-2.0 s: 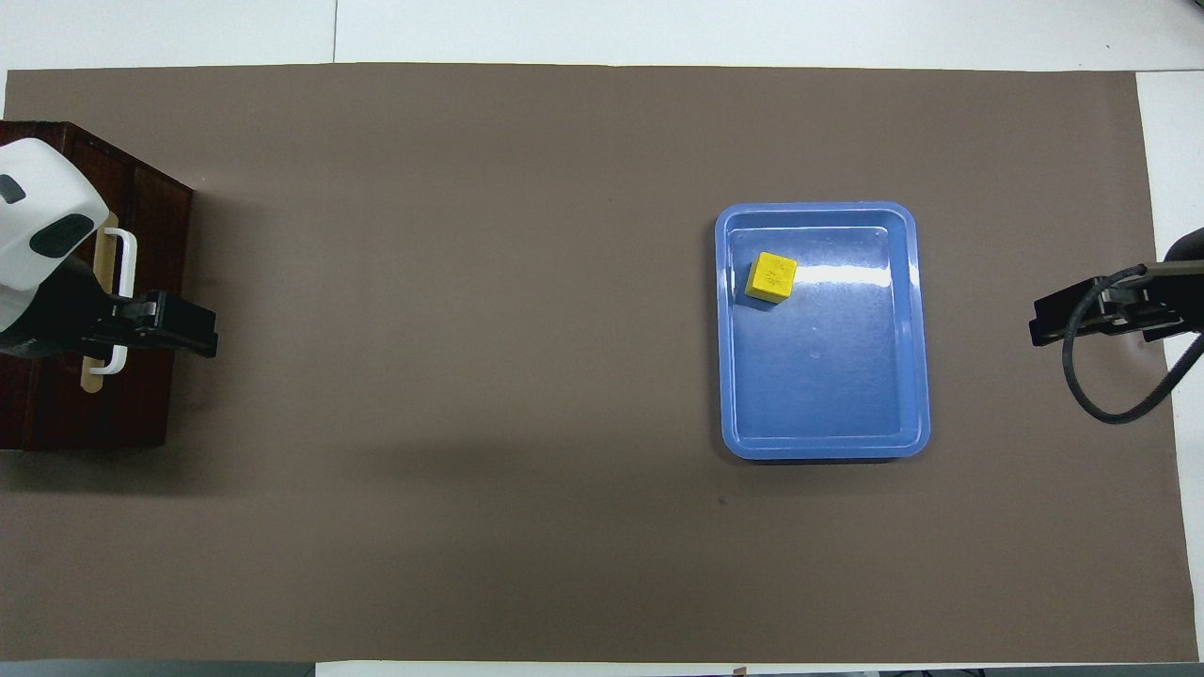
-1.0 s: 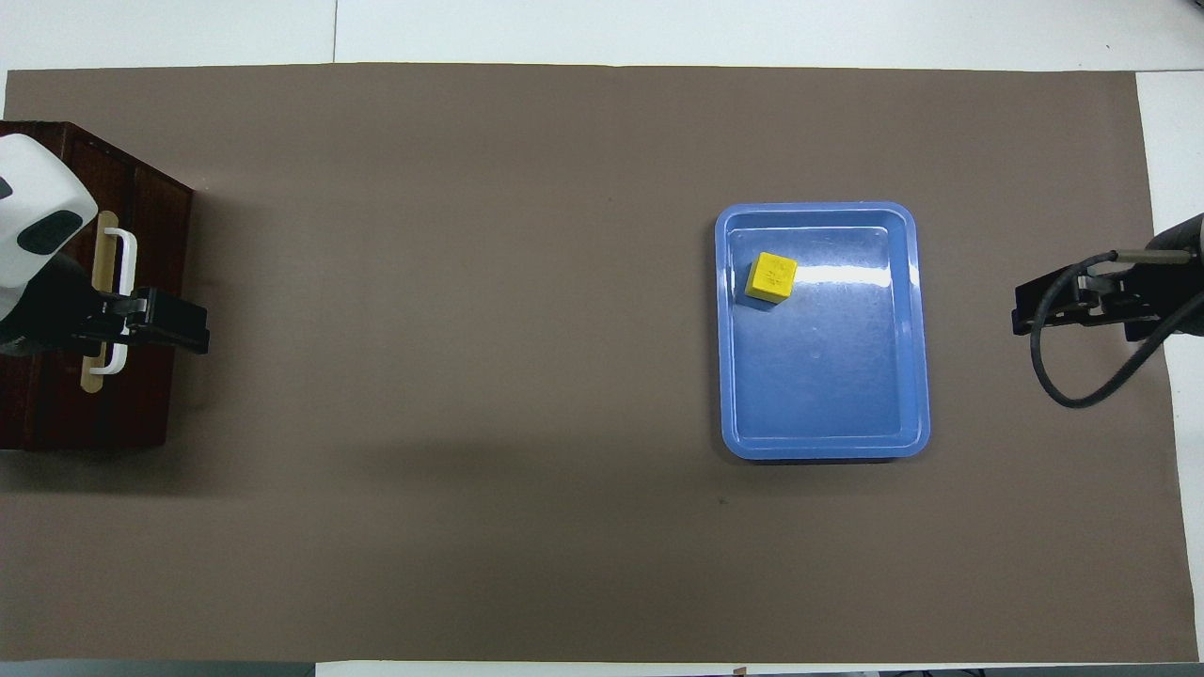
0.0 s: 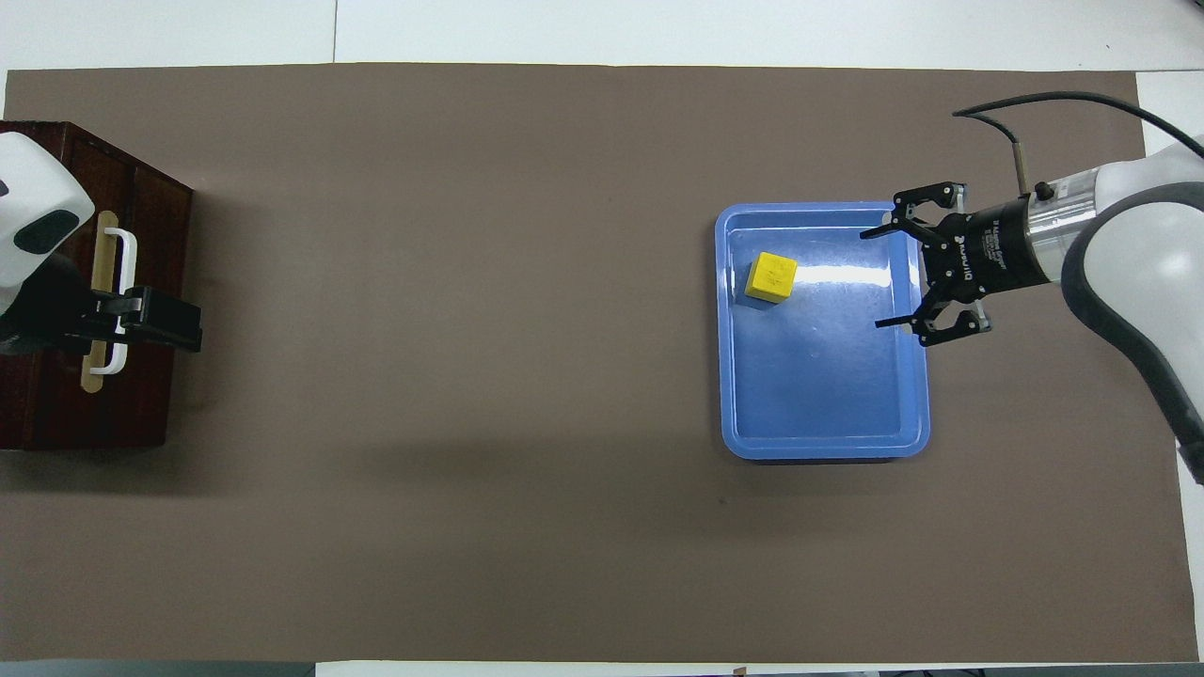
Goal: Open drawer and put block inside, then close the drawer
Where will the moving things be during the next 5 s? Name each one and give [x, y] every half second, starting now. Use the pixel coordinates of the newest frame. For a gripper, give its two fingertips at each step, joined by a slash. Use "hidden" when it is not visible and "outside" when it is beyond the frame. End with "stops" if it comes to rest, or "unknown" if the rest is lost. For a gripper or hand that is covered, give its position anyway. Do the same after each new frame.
wooden drawer with white handle: [30, 293] [30, 293] [30, 293] [30, 293] [30, 293] [30, 293] [30, 293] [46, 293] [83, 292] [126, 292] [135, 292]
robot's left gripper: [192, 338]/[88, 341] [194, 338]/[91, 341] [194, 323]/[90, 325] [214, 300]/[115, 288] [206, 302]/[116, 282] [176, 298]/[86, 279] [191, 301]/[105, 282] [214, 307]/[132, 285] [280, 310]/[205, 281] [316, 318]/[243, 285] [291, 287]/[201, 264]
robot's right gripper: [841, 316]/[840, 240] [799, 304]/[807, 239] [764, 300]/[774, 236] [774, 311]/[782, 247] [775, 311]/[783, 247] [779, 312]/[787, 248] [779, 312]/[787, 248] [775, 298]/[780, 261] [768, 289]/[771, 250] [774, 278]/[767, 233] [775, 283]/[765, 234]

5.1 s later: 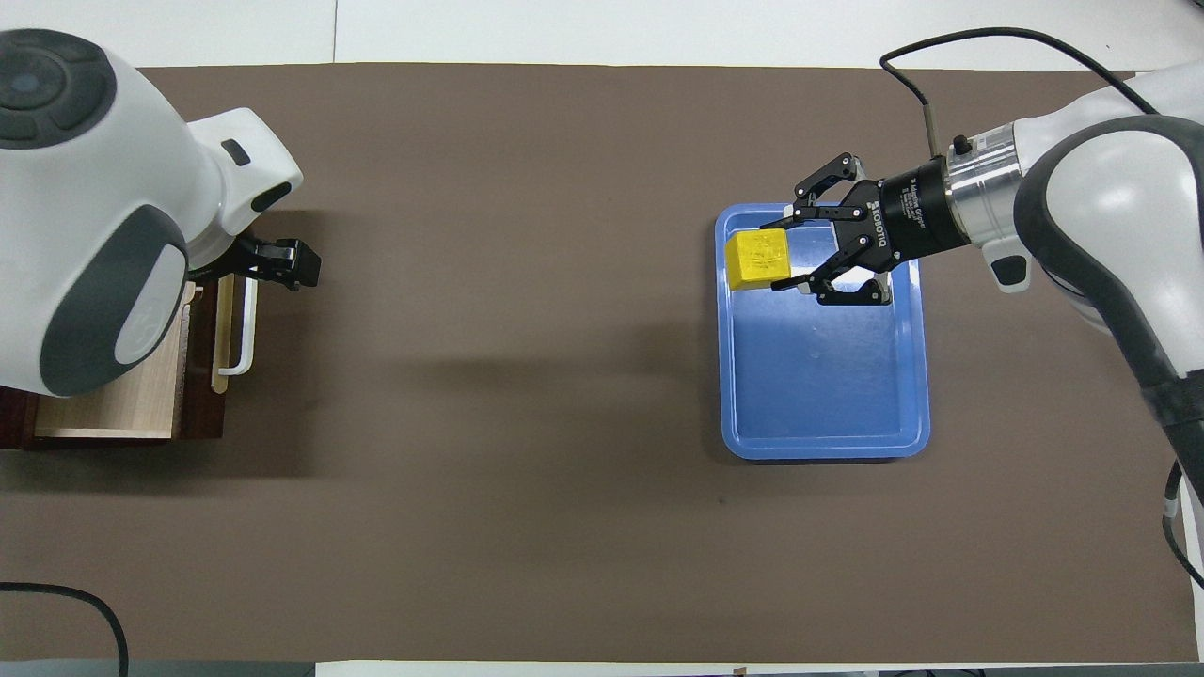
yellow block: [758, 259] [719, 256] [621, 270] [538, 295] stops
robot's left gripper: [291, 280]/[196, 265] [387, 234]/[310, 290] [442, 203]/[420, 292] [486, 205]/[483, 292] [499, 231]/[496, 315] [510, 252]/[508, 335] [511, 243]/[510, 327] [519, 245]/[517, 329] [524, 260]/[524, 311] stops
robot's right gripper: [773, 283]/[763, 234] [702, 282]/[696, 233] [588, 313]/[586, 264] [550, 321]/[549, 272] [550, 320]/[549, 271] [552, 318]/[551, 269] [552, 317]/[551, 268] [552, 317]/[552, 268] [554, 315]/[553, 266] [556, 314]/[555, 265] [569, 318]/[574, 234]

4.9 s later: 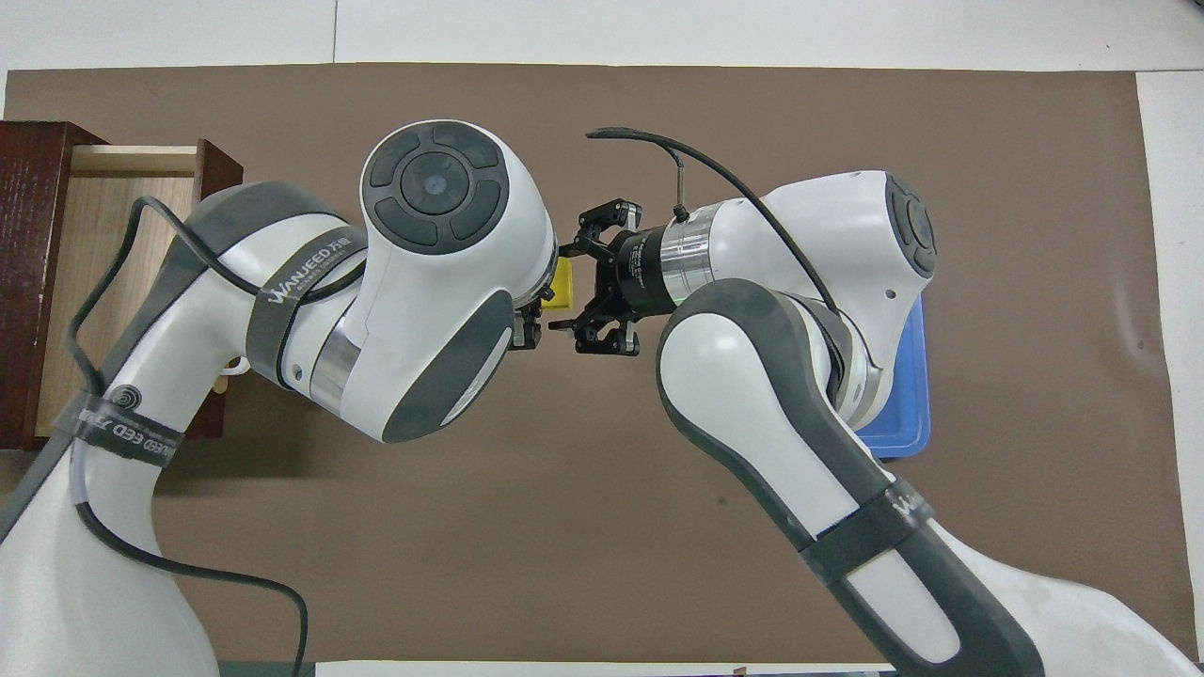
yellow block: [546, 284] [477, 284] [275, 241] [136, 220] [136, 241] [154, 269] [162, 286] [160, 288] hidden [160, 288] hidden
wooden drawer with white handle: [135, 292] [135, 292] [135, 292] [135, 292] [135, 292] [135, 292] [135, 292] [135, 292] [135, 292] [135, 292] [66, 292]
robot's left gripper: [527, 255]/[530, 304] [470, 267]/[467, 314] [241, 208]/[231, 257] [97, 187]/[86, 238] [123, 208]/[117, 254] [144, 246]/[139, 290] [150, 258]/[142, 309] [134, 213]/[116, 297] [263, 257]/[235, 333] [231, 270]/[200, 342] [147, 255]/[120, 329]
robot's right gripper: [559, 327]/[563, 245] [693, 270]/[693, 185] [882, 297]/[832, 229] [1032, 304]/[945, 282] [1137, 331]/[1032, 326] [1158, 327]/[1054, 322] [1176, 333]/[1066, 333] [1190, 330]/[1077, 330] [1188, 330]/[1078, 328] [1183, 326]/[1073, 325] [1184, 320]/[1073, 318]

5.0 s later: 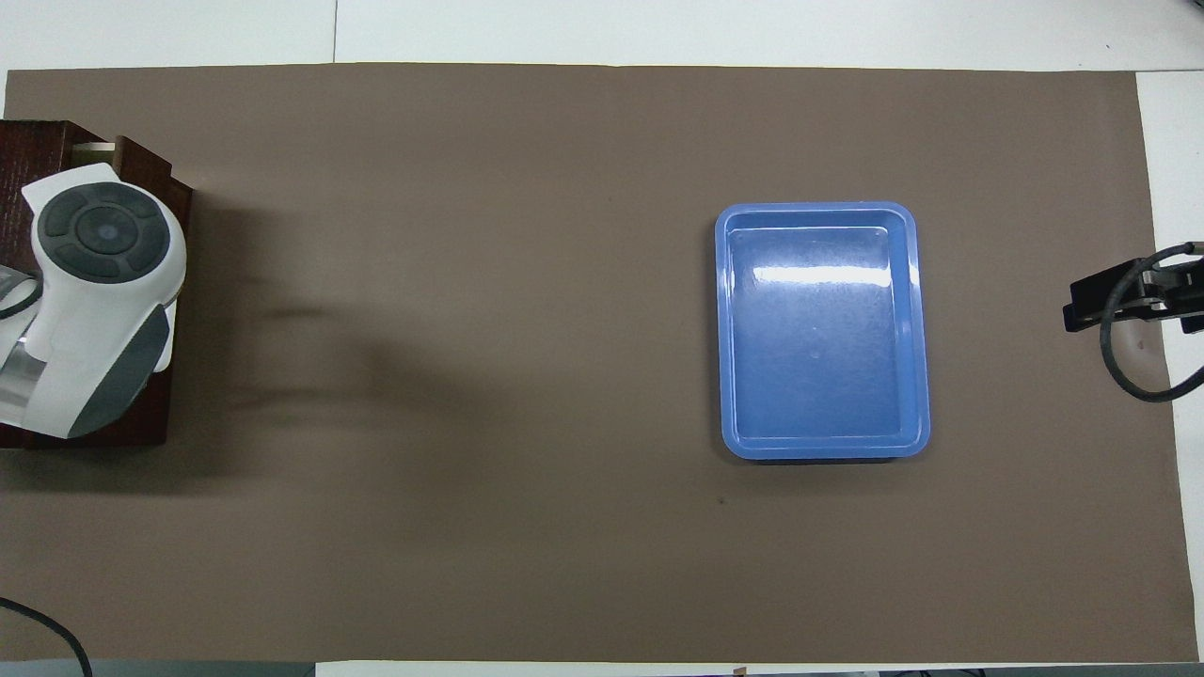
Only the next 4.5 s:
wooden drawer with white handle: [66, 292] [32, 293] stops
robot's left gripper: [147, 255]/[120, 329] [99, 250]/[73, 325] [176, 243]/[147, 318] [257, 250]/[202, 327] [207, 300]/[111, 348] [123, 323]/[19, 343] [140, 309]/[38, 327] [170, 304]/[71, 318] [200, 318]/[103, 321] [203, 319]/[107, 321]

